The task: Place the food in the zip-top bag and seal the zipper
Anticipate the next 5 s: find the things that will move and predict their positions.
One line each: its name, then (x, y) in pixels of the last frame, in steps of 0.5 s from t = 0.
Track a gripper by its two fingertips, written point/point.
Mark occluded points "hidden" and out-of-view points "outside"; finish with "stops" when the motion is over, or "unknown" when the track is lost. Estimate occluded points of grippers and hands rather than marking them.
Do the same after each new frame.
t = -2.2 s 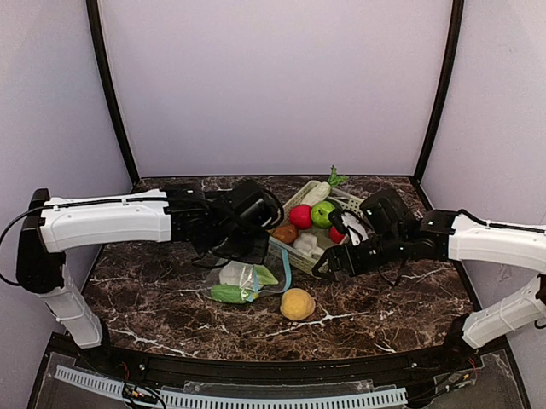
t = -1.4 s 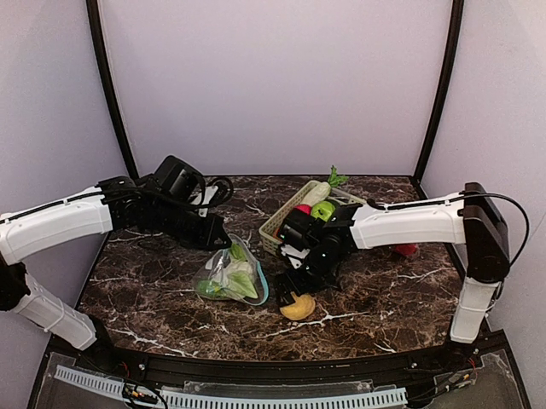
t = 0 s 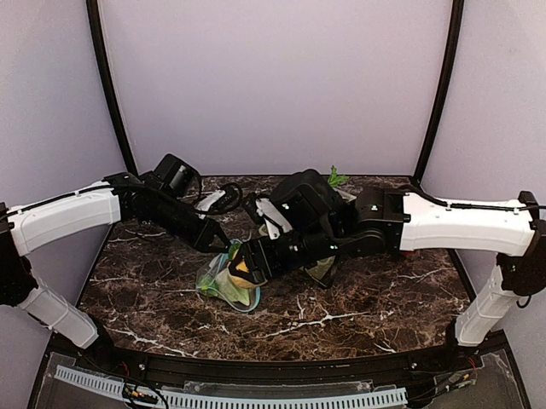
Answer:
clear zip-top bag with blue zipper: (229, 279) (229, 277) (228, 272) (226, 264) (222, 258) (220, 252) (218, 252) (218, 254) (234, 260) (258, 275) (262, 281)
round yellow-orange fruit: (243, 272) (238, 264) (235, 268) (236, 266) (229, 259) (225, 253) (223, 251) (224, 249) (250, 244) (277, 250) (277, 261)
green cucumber: (215, 286) (213, 285) (213, 282) (212, 279) (207, 273) (207, 267) (206, 266) (204, 268) (215, 273) (235, 286) (236, 289)
white cauliflower with green leaves: (232, 285) (232, 283) (233, 279) (229, 270) (222, 264) (220, 260) (218, 260) (218, 261) (238, 270) (265, 288) (267, 295)
left gripper: (229, 245)/(228, 250) (225, 243)/(224, 247) (222, 239)/(220, 244) (221, 236)/(217, 243) (206, 252)/(200, 260) (200, 270)/(191, 279) (201, 271)/(190, 281) (197, 264)/(184, 278) (223, 254)/(218, 261) (238, 257)/(236, 261) (234, 260)/(232, 264)
right gripper: (232, 270)/(255, 283) (225, 263)/(245, 277) (220, 268)/(236, 279) (220, 263)/(233, 274) (212, 255)/(224, 265) (209, 250)/(221, 259) (207, 247)/(220, 256) (208, 246)/(220, 254) (234, 242)/(248, 251) (261, 247)/(276, 256) (259, 258)/(273, 267)

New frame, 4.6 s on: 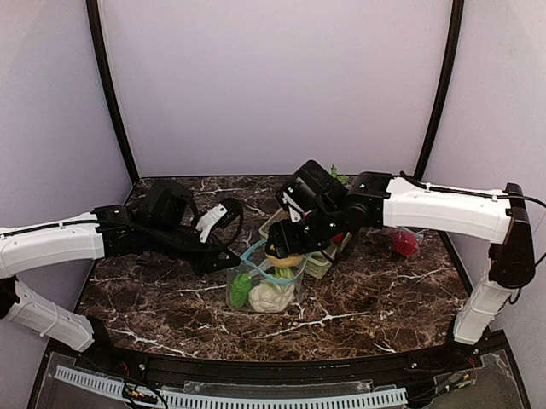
clear zip-top bag with blue zipper: (265, 279) (261, 281) (257, 283) (249, 286) (244, 287) (244, 286) (244, 286) (243, 285) (251, 281) (262, 277) (264, 277)
round yellow-orange fruit: (284, 252) (274, 264) (265, 267) (257, 265) (257, 267) (256, 267) (256, 267) (255, 265) (262, 263) (271, 261) (275, 264)
green cucumber: (241, 290) (235, 289) (231, 290) (224, 290) (219, 291) (218, 291) (218, 291) (218, 290) (226, 287) (238, 282) (241, 281)
white cauliflower with green leaves: (272, 293) (266, 296) (262, 297) (255, 300) (248, 305) (247, 305) (247, 305) (247, 304) (256, 299) (268, 293) (271, 292)
left gripper: (240, 260)/(238, 263) (232, 261)/(230, 264) (228, 260)/(227, 263) (226, 257)/(224, 260) (224, 255)/(223, 258) (224, 255)/(223, 258) (224, 255)/(223, 258) (222, 253)/(221, 257) (225, 256)/(224, 259) (230, 260)/(228, 263) (232, 261)/(231, 265)
right gripper: (267, 249)/(282, 257) (256, 261)/(270, 270) (243, 263)/(256, 273) (241, 267)/(255, 277) (250, 263)/(263, 273) (264, 258)/(277, 268) (277, 266)/(288, 273) (282, 269)/(288, 274) (284, 264)/(291, 269) (285, 257)/(296, 264) (276, 257)/(290, 265)

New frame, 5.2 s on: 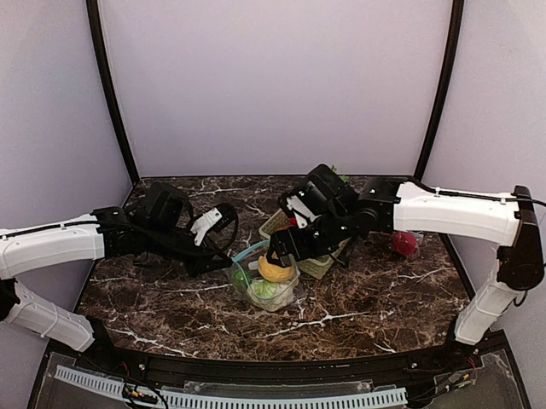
clear zip-top bag with blue zipper: (264, 277) (264, 277) (256, 272) (247, 268) (241, 265) (239, 263) stops
round yellow-orange fruit: (276, 267) (278, 266) (267, 260) (257, 255) (251, 253) (248, 251) stops
white garlic bulb: hidden hidden hidden hidden (308, 245) (308, 245) (308, 245) (311, 243) (319, 217) (287, 229) (248, 251)
green cucumber: (241, 280) (241, 281) (232, 277) (223, 274) (217, 271) stops
white cauliflower with green leaves: (271, 293) (270, 292) (260, 288) (250, 284) (243, 281) stops
left gripper: (233, 262)/(231, 265) (233, 262)/(231, 265) (231, 258)/(229, 262) (228, 254)/(226, 258) (221, 249)/(219, 253) (218, 247)/(216, 251) stops
right gripper: (270, 258)/(286, 267) (269, 264)/(282, 272) (274, 265)/(286, 273) (283, 261)/(293, 269) (305, 237)/(316, 245) (311, 232)/(323, 236) (305, 240)/(319, 240) (311, 239)/(321, 238) (323, 212)/(332, 215) (290, 223)/(302, 231) (249, 244)/(265, 255)

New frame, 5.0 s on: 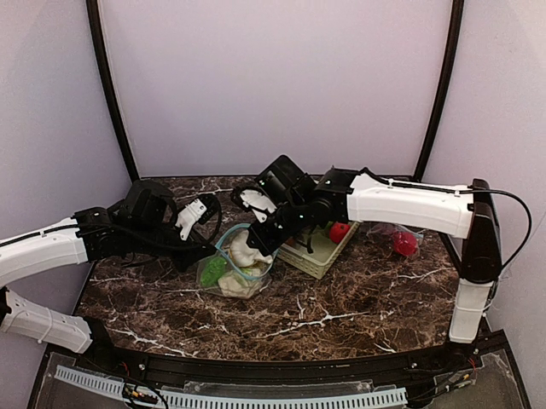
clear zip-top bag with blue zipper: (236, 263) (235, 264) (235, 264) (235, 263) (236, 263) (247, 262) (265, 270) stops
round yellow-orange fruit: (247, 251) hidden (242, 250) (244, 250) (244, 249) (254, 249) (272, 257) stops
white garlic bulb: (248, 251) (239, 258) (240, 262) (241, 262) (241, 261) (250, 261) (270, 270) stops
green cucumber: (213, 271) (211, 273) (212, 273) (212, 273) (213, 273) (222, 272) (240, 280) stops
white cauliflower with green leaves: (239, 281) (239, 282) (239, 283) (239, 283) (240, 283) (249, 282) (268, 291) stops
left gripper: (217, 248)/(215, 251) (217, 249)/(215, 252) (217, 249)/(215, 252) (217, 249)/(215, 252) (217, 249)/(215, 252) (221, 251)/(219, 254) (234, 263)/(232, 266) (228, 265)/(227, 268) (231, 266)/(230, 269) stops
right gripper: (250, 244)/(265, 255) (237, 252)/(255, 263) (236, 256)/(254, 268) (262, 228)/(282, 238) (263, 247)/(278, 253) (278, 244)/(287, 250) (293, 252)/(299, 257) (293, 252)/(299, 257) (293, 252)/(299, 257) (293, 252)/(299, 257) (286, 253)/(301, 258)

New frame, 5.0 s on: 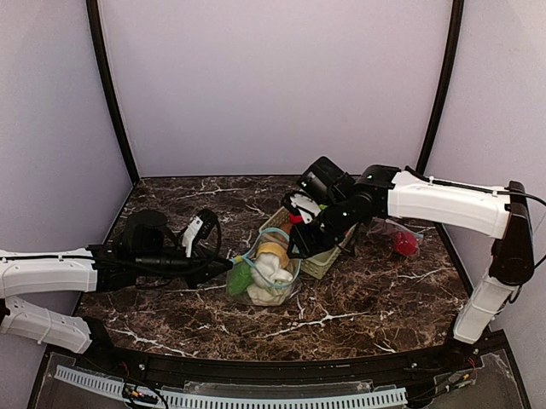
clear zip-top bag with blue zipper: (265, 270) (265, 270) (265, 271) (264, 271) (264, 272) (265, 273) (266, 274) (266, 276) (264, 277) (266, 280) (271, 282)
white garlic bulb: (270, 269) (270, 269) (271, 271) (270, 272) (270, 273) (272, 273) (273, 274) (275, 275) (274, 274) (275, 274) (280, 275)
left gripper: (233, 262)/(231, 267) (233, 262)/(231, 267) (233, 262)/(231, 266) (232, 259)/(230, 264) (231, 257)/(229, 261) (232, 257)/(230, 262) (238, 260)/(236, 264) (242, 262)/(240, 266) (241, 261)/(239, 265) (241, 257)/(239, 262) (245, 255)/(244, 260)
right gripper: (288, 254)/(302, 258) (260, 240)/(287, 250) (240, 258)/(266, 263) (237, 258)/(253, 262) (236, 257)/(243, 261) (238, 257)/(243, 261) (239, 258)/(244, 262) (241, 260)/(246, 263) (241, 258)/(246, 262) (243, 257)/(248, 260) (250, 258)/(255, 261)

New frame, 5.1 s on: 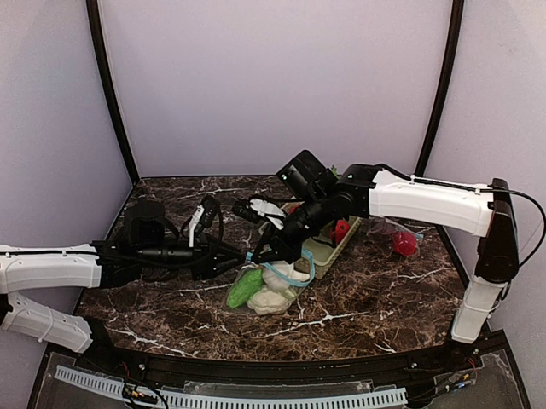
clear zip-top bag with blue zipper: (272, 282) (271, 283) (272, 283) (266, 285) (263, 286) (272, 287) (276, 288) (276, 286) (273, 282) (267, 286) (256, 287)
white garlic bulb: (282, 275) (282, 277) (282, 277) (278, 277) (276, 279) (282, 281) (286, 283) (285, 282) (281, 279) (273, 281) (263, 281)
green cucumber: (245, 288) (244, 289) (246, 290) (240, 289) (237, 288) (245, 289) (249, 291) (248, 288) (244, 283) (240, 283) (230, 282)
white cauliflower with green leaves: (270, 299) (270, 300) (270, 301) (265, 302) (262, 303) (270, 304) (275, 306) (275, 304) (272, 299) (267, 303) (255, 303)
left gripper: (247, 254)/(245, 260) (252, 256)/(250, 263) (253, 254)/(252, 260) (248, 253)/(247, 258) (244, 253)/(242, 256) (246, 255)/(244, 259) (252, 262)/(250, 266) (255, 264)/(253, 268) (250, 257)/(248, 261) (243, 257)/(241, 261) (237, 257)/(235, 262)
right gripper: (252, 258)/(257, 262) (252, 260)/(257, 263) (253, 261)/(258, 264) (250, 259)/(255, 263) (250, 260)/(255, 263) (257, 264)/(263, 268) (261, 267)/(266, 271) (260, 266)/(265, 269) (259, 261)/(264, 265) (265, 265)/(272, 269) (272, 271)/(281, 274)

